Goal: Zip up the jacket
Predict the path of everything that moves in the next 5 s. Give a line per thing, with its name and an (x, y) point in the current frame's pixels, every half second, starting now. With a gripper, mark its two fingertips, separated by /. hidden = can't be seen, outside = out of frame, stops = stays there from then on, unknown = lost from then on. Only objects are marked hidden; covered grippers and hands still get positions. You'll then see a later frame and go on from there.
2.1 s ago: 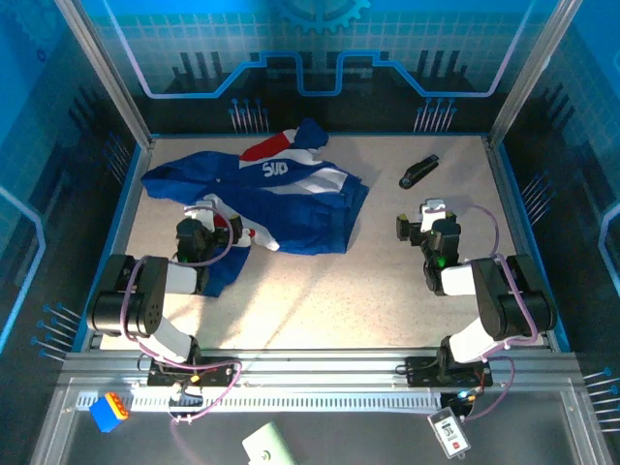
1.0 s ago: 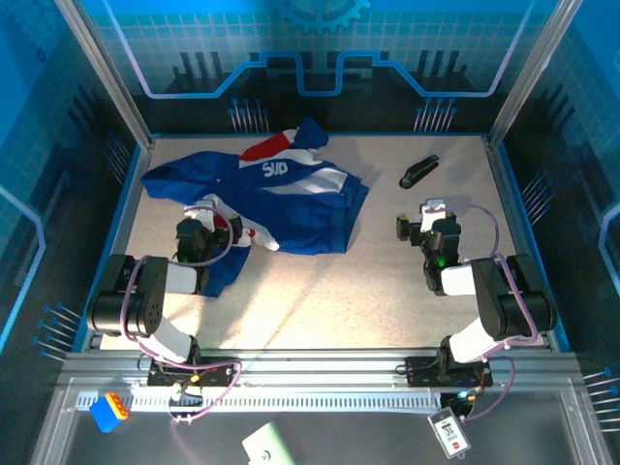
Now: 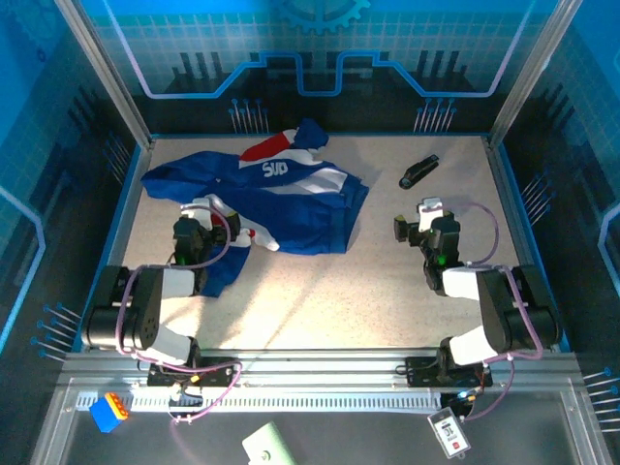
blue, red and white hooded jacket: (258, 201) (258, 201) (258, 201) (259, 212) (262, 219) (263, 220) (277, 225) (283, 225) (285, 223) (280, 218) (280, 216)
robot's left gripper: (199, 213)/(232, 213) (213, 214)/(235, 210) (259, 247)/(277, 241) (246, 238)/(261, 229) (237, 233)/(248, 227) (265, 264)/(274, 260) (259, 254)/(267, 250) (267, 238)/(276, 233) (244, 244)/(258, 238) (256, 269)/(267, 265) (251, 252)/(265, 247)
robot's right gripper: (402, 216)/(436, 212) (363, 186)/(390, 178) (317, 208)/(329, 201) (310, 263)/(316, 259) (296, 233)/(309, 226) (323, 220)/(334, 215) (340, 246)/(344, 244) (338, 261)/(344, 259) (339, 238)/(349, 238) (335, 218)/(341, 218) (346, 226)/(359, 227)

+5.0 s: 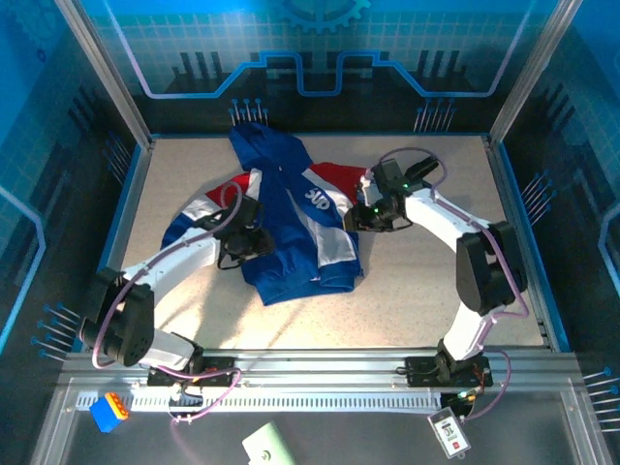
robot's left gripper: (254, 252)/(268, 247) (287, 266)/(300, 262) (288, 266)/(300, 262) (288, 266)/(300, 262) (287, 266)/(300, 262) (277, 263)/(289, 258) (260, 269)/(272, 263) (268, 281)/(279, 277) (248, 278)/(259, 272) (256, 265)/(268, 261) (260, 266)/(272, 262)
robot's right gripper: (347, 228)/(359, 228) (347, 253)/(358, 255) (348, 257)/(363, 260) (350, 261)/(356, 263) (354, 252)/(354, 252) (321, 252)/(323, 252) (304, 259)/(316, 256) (339, 277)/(355, 271) (356, 276)/(370, 270) (336, 255)/(351, 250) (317, 270)/(321, 269)

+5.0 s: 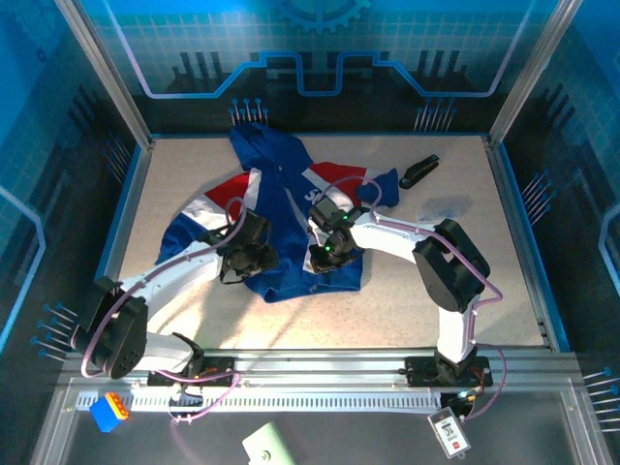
robot's left gripper: (260, 267)/(272, 262) (290, 270)/(303, 268) (301, 278)/(317, 276) (310, 273)/(310, 273) (300, 268)/(300, 268) (280, 262)/(280, 261) (271, 265)/(271, 265) (274, 264)/(274, 264) (276, 264)/(276, 264) (256, 263)/(273, 265) (270, 261)/(276, 260)
robot's right gripper: (318, 270)/(321, 269) (334, 253)/(335, 253) (350, 263)/(351, 263) (348, 272)/(348, 272) (345, 272)/(345, 271) (343, 272)/(345, 271) (315, 258)/(327, 253) (289, 250)/(300, 248) (283, 259)/(292, 258) (282, 254)/(283, 254) (280, 251)/(281, 251)

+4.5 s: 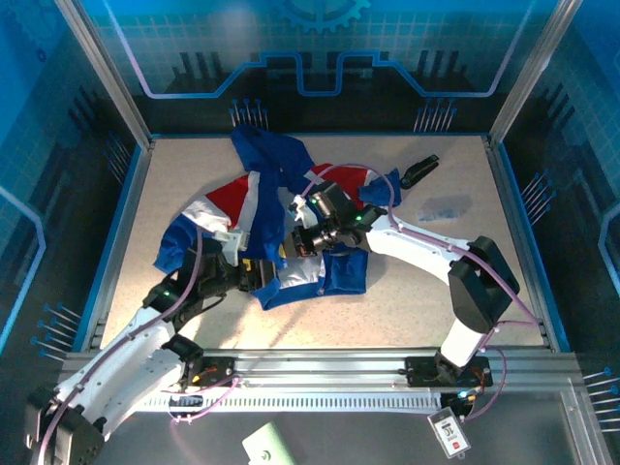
robot's left gripper: (256, 263)/(274, 266) (270, 261)/(276, 260) (271, 264)/(278, 261) (275, 262)/(280, 260) (274, 259)/(276, 258) (275, 259)/(276, 258) (276, 262)/(276, 262) (271, 269)/(271, 269) (267, 274)/(267, 274) (266, 274)/(266, 274) (263, 278)/(263, 278)
robot's right gripper: (282, 254)/(283, 254) (280, 251)/(281, 251) (280, 251)/(281, 251) (278, 250)/(279, 250) (277, 250)/(278, 250) (277, 250)/(277, 250) (280, 249)/(290, 250) (318, 273)/(332, 275) (329, 275)/(329, 275) (338, 244)/(340, 242) (311, 263)/(322, 259)

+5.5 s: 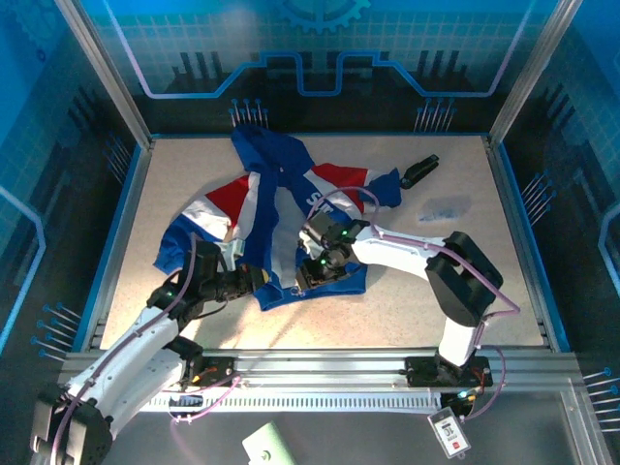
robot's left gripper: (266, 276)/(266, 276) (266, 276)/(266, 276) (268, 277)/(268, 277) (287, 278)/(287, 278) (285, 251)/(285, 251) (279, 246)/(279, 246) (289, 240)/(289, 240) stops
robot's right gripper: (303, 286)/(314, 283) (302, 293)/(314, 289) (308, 288)/(309, 287) (313, 279)/(314, 279) (322, 258)/(322, 257) (315, 254)/(316, 254) (307, 246)/(308, 245) stops

